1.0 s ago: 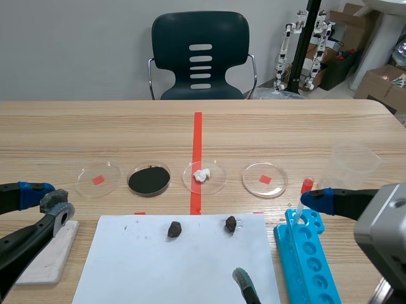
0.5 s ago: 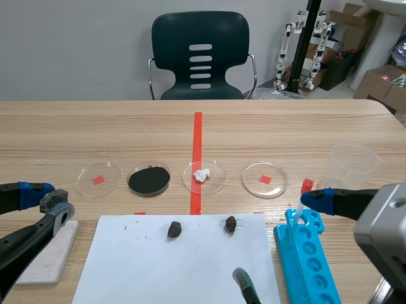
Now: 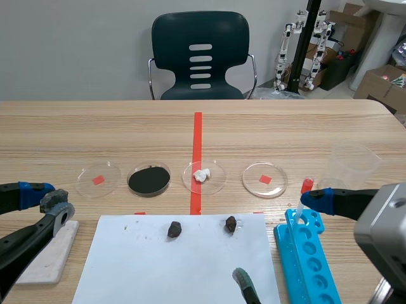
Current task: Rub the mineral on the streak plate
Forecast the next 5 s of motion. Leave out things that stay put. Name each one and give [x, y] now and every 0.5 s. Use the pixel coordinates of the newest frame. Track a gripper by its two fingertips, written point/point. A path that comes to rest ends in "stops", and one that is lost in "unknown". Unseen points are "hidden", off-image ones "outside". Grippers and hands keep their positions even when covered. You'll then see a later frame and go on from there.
dark gray mineral rock: [54, 201] [58, 228] [60, 213] hidden hidden hidden hidden hidden hidden hidden hidden
left gripper: [51, 189]/[68, 208] [53, 220]/[67, 231] [53, 208]/[67, 214] [66, 212]/[80, 214] [59, 222]/[74, 224] [53, 224]/[67, 226] [51, 221]/[65, 224] [49, 220]/[64, 223] [51, 222]/[65, 225] [38, 226]/[53, 229] [58, 223]/[73, 224]

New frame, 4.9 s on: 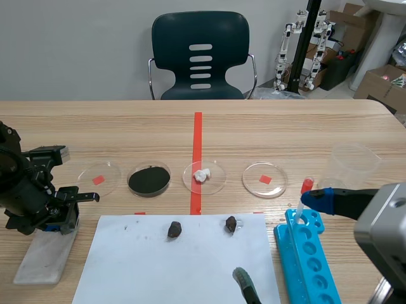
dark gray mineral rock: hidden hidden hidden hidden hidden [96, 163] [98, 184] [99, 206] [100, 219] stops
left gripper: [60, 224]/[75, 224] [49, 220]/[63, 225] [37, 224]/[51, 227] [55, 221]/[69, 223] [76, 180]/[91, 184] [91, 158]/[106, 165] [94, 177]/[109, 188] [96, 197]/[111, 211] [98, 208]/[112, 225] stops

